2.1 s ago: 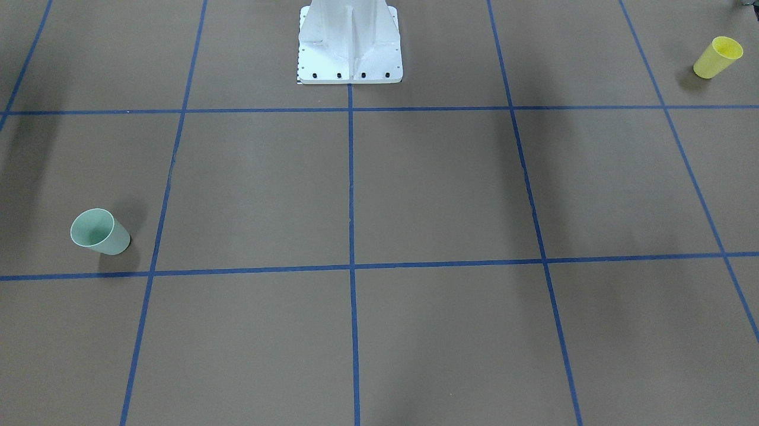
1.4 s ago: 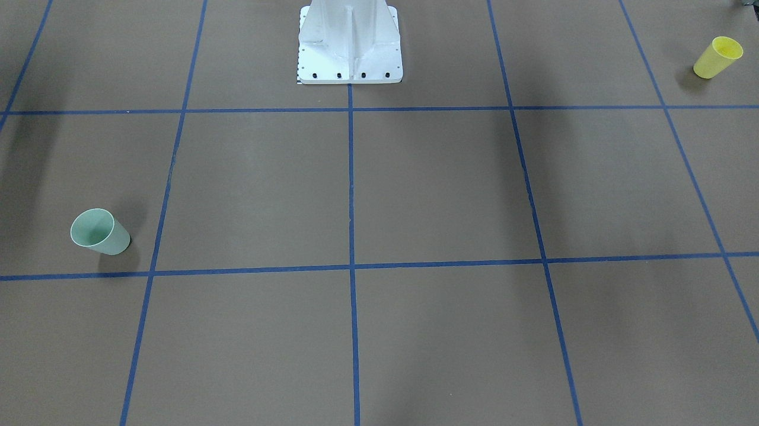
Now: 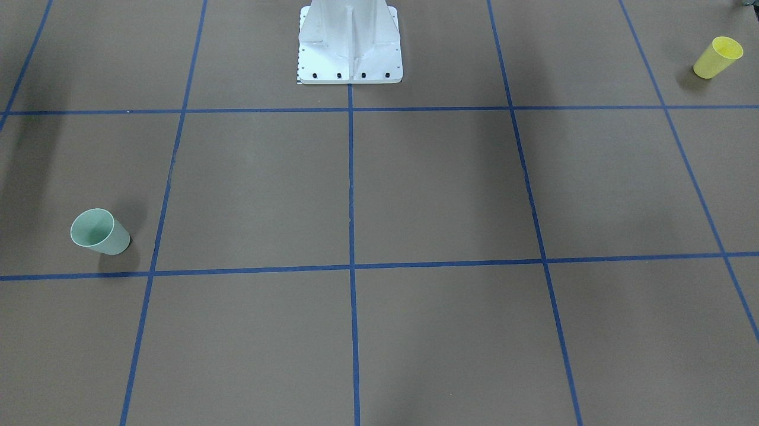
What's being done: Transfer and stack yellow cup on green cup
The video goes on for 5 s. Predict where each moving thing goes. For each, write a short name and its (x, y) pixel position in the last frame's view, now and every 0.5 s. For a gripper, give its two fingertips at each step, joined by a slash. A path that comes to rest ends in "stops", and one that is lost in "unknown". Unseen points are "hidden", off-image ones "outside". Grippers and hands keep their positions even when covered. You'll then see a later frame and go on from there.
robot's left gripper: outside outside outside/(747, 127) (747, 71)/(742, 110) (741, 66)/(747, 102) (719, 60)/(733, 93) (704, 69)/(722, 98) (707, 62)/(728, 89) (709, 55)/(733, 79) (707, 48)/(732, 71) (706, 45)/(731, 67)

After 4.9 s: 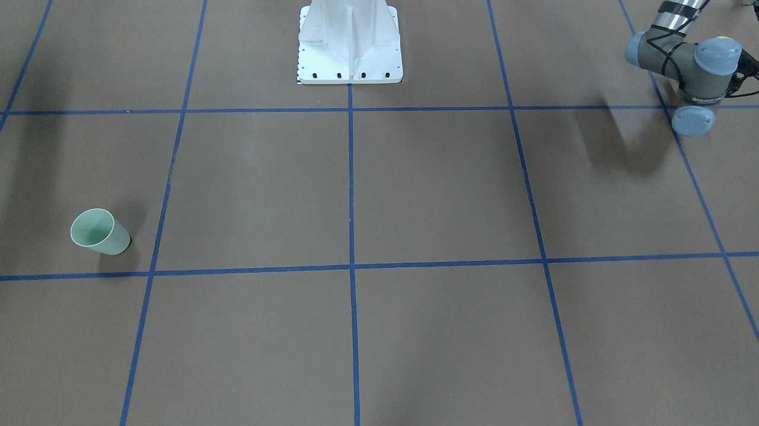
robot's left gripper: (706, 45)/(731, 67) (709, 43)/(734, 64) (709, 42)/(734, 62) (713, 42)/(733, 57) (726, 27)/(743, 43) (745, 14)/(758, 33) outside outside outside outside outside

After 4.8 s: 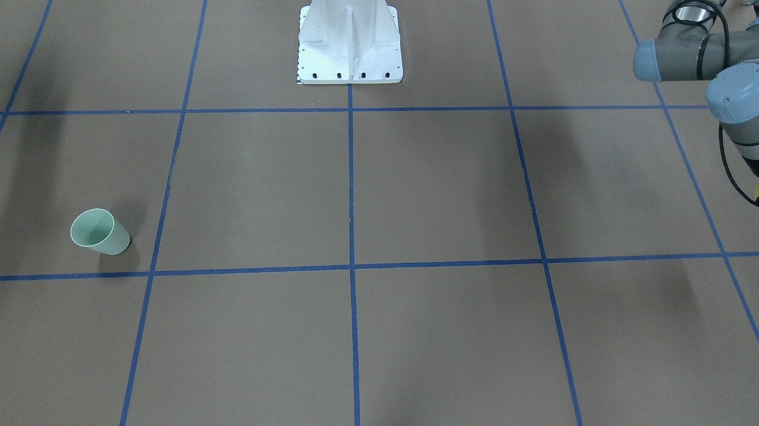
yellow cup: hidden hidden (670, 228) (558, 196) (447, 165) (415, 151) (393, 139) (372, 127) (355, 114) (342, 107) (331, 106)
robot's left gripper: outside outside/(750, 253) (700, 249)/(663, 254) (580, 229)/(543, 218) (449, 188)/(418, 168) (398, 163)/(371, 140) (389, 157)/(363, 134) (374, 153)/(353, 127) (352, 140)/(336, 112) (334, 135)/(319, 106) (323, 136)/(309, 107)
robot's right gripper: outside outside outside outside outside outside (144, 177)/(97, 193) (223, 154)/(179, 175) (261, 135)/(220, 162) (285, 121)/(247, 152) (302, 110)/(267, 142)

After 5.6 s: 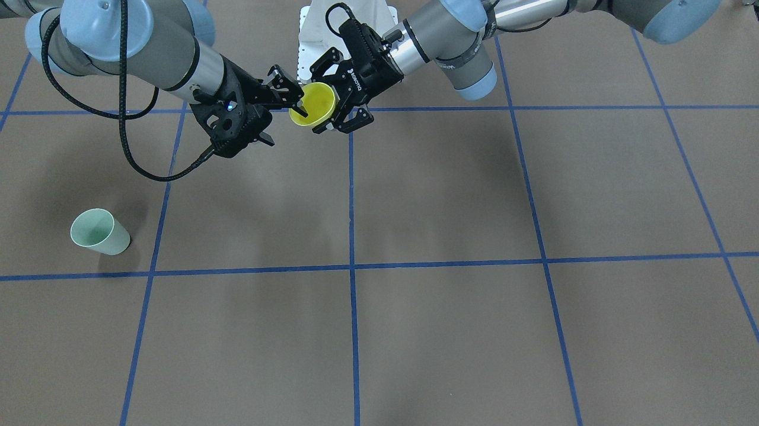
yellow cup: (317, 104) (315, 104) (313, 104) (312, 104) (312, 105) (311, 107) (310, 108) (309, 110) (309, 111) (294, 121) (276, 133)
robot's right gripper: (305, 114)/(274, 141) (307, 114)/(278, 140) (306, 111)/(279, 135) (305, 112)/(287, 129) (300, 114)/(287, 125) (298, 114)/(288, 123) (298, 115)/(289, 122) (296, 116)/(291, 121) (296, 115)/(291, 119) (288, 119)/(285, 122) (274, 128)/(271, 130)

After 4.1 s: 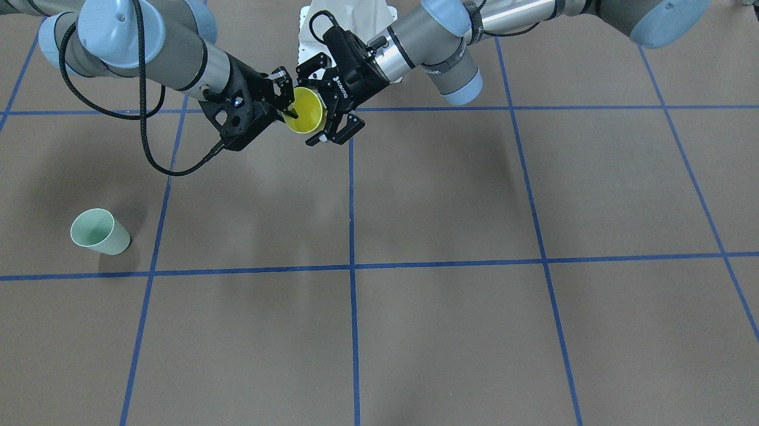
yellow cup: (308, 111) (290, 124) (271, 136) (253, 149) (196, 181) (140, 212) (95, 215) (81, 215) stops
robot's left gripper: (306, 142)/(286, 102) (305, 143)/(285, 103) (305, 143)/(285, 102) (309, 145)/(287, 104) (337, 177)/(310, 141) (399, 214)/(363, 184) (447, 226)/(406, 197) (460, 223)/(419, 195) (462, 222)/(421, 194) (465, 222)/(423, 195) (472, 225)/(430, 197)
robot's right gripper: (295, 115)/(290, 120) (285, 121)/(281, 124) (270, 131)/(268, 133) (236, 158)/(234, 159) (174, 197)/(172, 198) (116, 218)/(113, 219) (63, 223)/(61, 224) (55, 220)/(53, 221) (58, 221)/(55, 222) (56, 223)/(53, 224) (67, 220)/(43, 226)

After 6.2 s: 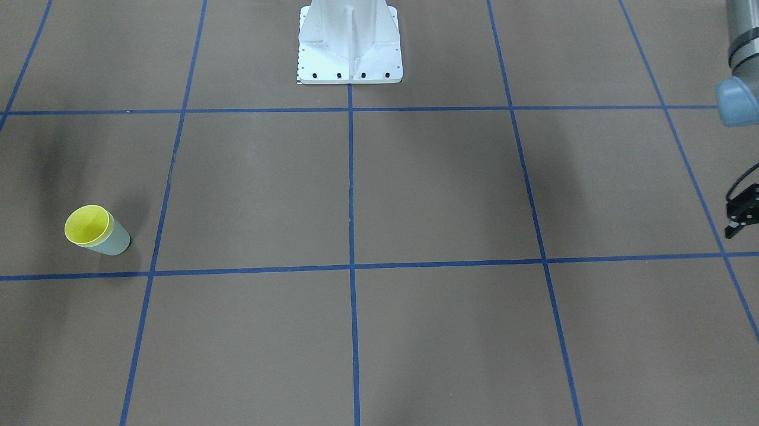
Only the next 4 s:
robot's left gripper: outside/(729, 236) outside outside outside outside outside stops

